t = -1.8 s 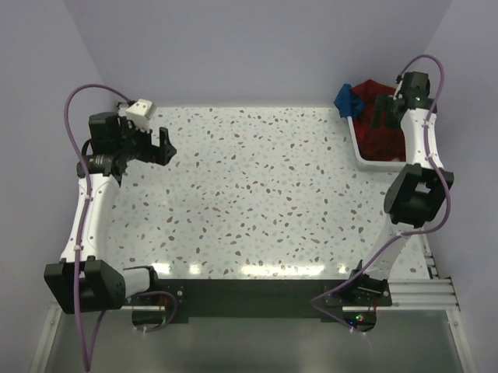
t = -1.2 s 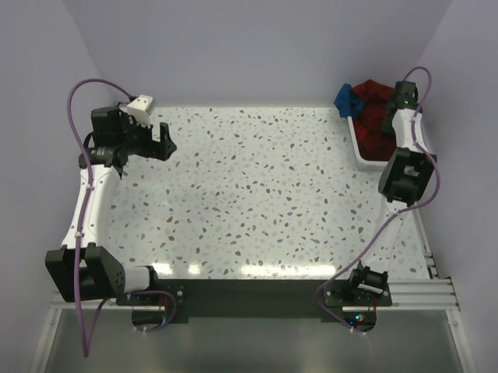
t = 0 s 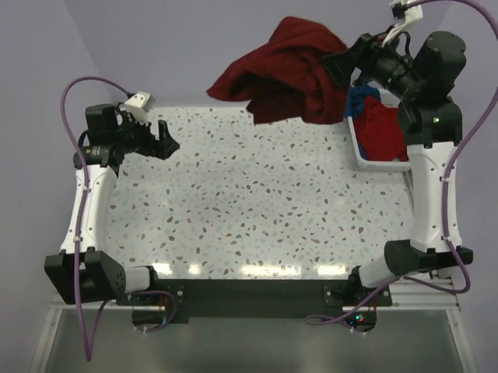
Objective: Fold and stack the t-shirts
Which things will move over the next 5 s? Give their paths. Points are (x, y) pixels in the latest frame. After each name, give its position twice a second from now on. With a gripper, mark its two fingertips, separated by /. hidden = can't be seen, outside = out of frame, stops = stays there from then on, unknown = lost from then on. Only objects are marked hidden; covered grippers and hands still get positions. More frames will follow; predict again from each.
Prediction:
dark maroon t-shirt: (288, 74) (255, 196) (255, 196) (255, 196) (255, 196) (255, 196) (255, 196) (255, 196) (252, 194) (250, 176) (248, 188)
robot's left gripper: (156, 138)/(179, 145) (157, 152)/(178, 166) (186, 197)/(196, 207) (202, 206)/(213, 213) (208, 205)/(211, 207) (205, 209)/(212, 213) (211, 216)/(213, 217) (212, 209)/(212, 209) (197, 186)/(197, 186) (147, 157)/(147, 157) (129, 168)/(129, 168)
robot's right gripper: (322, 57)/(342, 51) (309, 169)/(329, 166) (287, 214)/(297, 203) (256, 231)/(262, 213) (247, 232)/(252, 218) (247, 233)/(253, 220) (251, 234)/(258, 221) (248, 227)/(259, 211) (260, 232)/(260, 231) (324, 187)/(325, 187) (339, 195)/(339, 195)

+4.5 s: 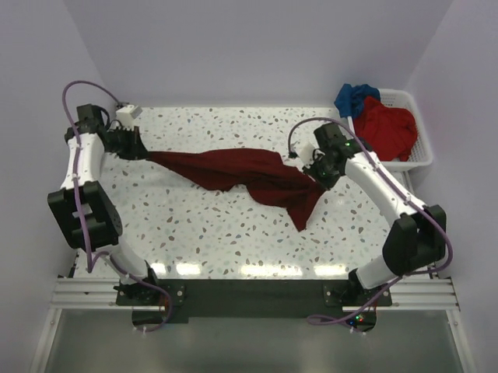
dark maroon t-shirt: (250, 176) (248, 188) (236, 152) (241, 157) (238, 170) stops
robot's left gripper: (150, 156)/(150, 156) (130, 171)/(130, 171) (108, 111)/(108, 111) (110, 100)/(110, 100) (146, 126)/(153, 128) (183, 155)/(190, 160) (225, 194)/(230, 200) (226, 194)/(232, 200) (228, 198)/(234, 205) (232, 203)/(238, 212) (237, 201)/(243, 212)
robot's right gripper: (321, 187)/(321, 187) (340, 201)/(340, 201) (348, 126)/(348, 125) (340, 135)/(340, 135) (306, 146)/(313, 138) (317, 166)/(326, 160) (300, 181)/(308, 177) (299, 186)/(305, 182) (304, 183)/(305, 183) (306, 179)/(307, 179) (307, 179)/(308, 179)

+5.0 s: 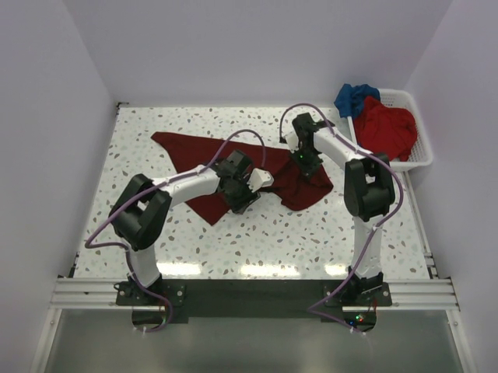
dark maroon t-shirt: (241, 171) (242, 172) (240, 169) (216, 131) (231, 120) (239, 148) (242, 193) (246, 189) (247, 187) (247, 189) (248, 201)
robot's left gripper: (237, 201)/(243, 212) (239, 205)/(239, 206) (188, 143)/(188, 143) (115, 88)/(115, 88) (68, 72)/(68, 72) (37, 54)/(37, 54) (146, 127)/(146, 127) (163, 135)/(163, 135) (164, 131)/(164, 131) (155, 135)/(155, 135) (158, 158)/(158, 158)
robot's right gripper: (307, 179)/(308, 179) (310, 178)/(310, 178) (324, 140)/(325, 140) (341, 77)/(341, 76) (426, 36)/(427, 35) (496, 16)/(496, 16) (331, 73)/(332, 73) (299, 107)/(300, 107) (305, 102)/(305, 102) (318, 106)/(318, 106) (321, 143)/(321, 143)

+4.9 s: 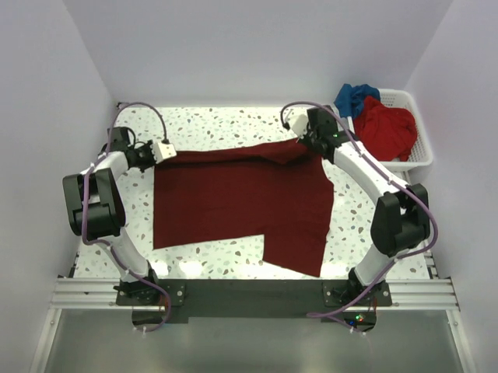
robot's left gripper: (158, 158)/(158, 158) (158, 160)/(158, 160) (159, 161)/(159, 161) (158, 166)/(158, 166) (157, 161)/(158, 170) (203, 152)/(206, 161) (201, 151)/(206, 159) (197, 146)/(202, 154) (197, 147)/(202, 155) (199, 151)/(204, 159) (204, 152)/(208, 160)
robot's right gripper: (321, 143)/(321, 143) (318, 165)/(318, 164) (318, 158)/(318, 157) (317, 176)/(318, 175) (316, 184)/(320, 178) (302, 192)/(306, 186) (284, 201)/(286, 195) (278, 197)/(281, 190) (283, 185)/(287, 178) (286, 167)/(287, 166) (285, 165)/(287, 163)

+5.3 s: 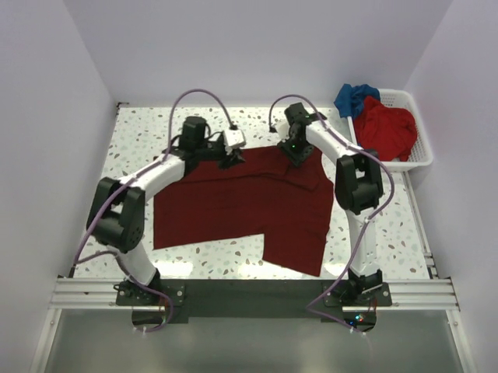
robot's left gripper: (243, 153)/(245, 161) (283, 157)/(284, 165) (285, 169)/(287, 178) (284, 170)/(285, 175) (285, 173)/(285, 174) (285, 165)/(286, 168) (287, 158)/(290, 166) (285, 165)/(288, 172) (284, 165)/(287, 173) (286, 169)/(288, 172) (285, 170)/(286, 173)
robot's right gripper: (295, 167)/(301, 162) (310, 172)/(317, 168) (311, 178)/(319, 174) (311, 184)/(319, 180) (314, 182)/(316, 181) (315, 179)/(315, 178) stops

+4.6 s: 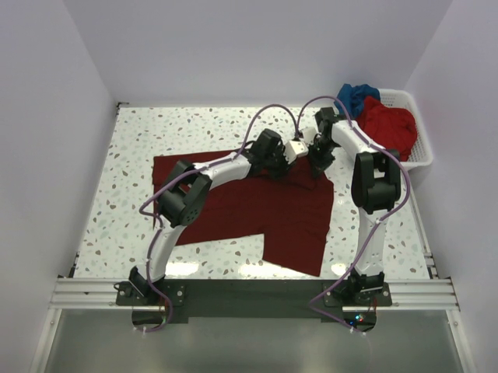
robot's left gripper: (285, 169)/(288, 173) (285, 170)/(285, 172) (283, 166)/(285, 170) (286, 169)/(288, 174) (283, 170)/(284, 172) (282, 164)/(283, 165) (277, 171)/(278, 171) (276, 173)/(276, 174) (273, 176)/(273, 177) (270, 179)/(270, 180) (270, 179)/(270, 180)
robot's right gripper: (314, 177)/(315, 177) (315, 177)/(315, 177) (314, 178)/(314, 178) (314, 176)/(314, 176) (314, 176)/(314, 176) (314, 176)/(314, 176) (314, 173)/(314, 172) (314, 177)/(315, 177) (314, 179)/(315, 179) (312, 184)/(312, 184) (312, 189)/(312, 189)

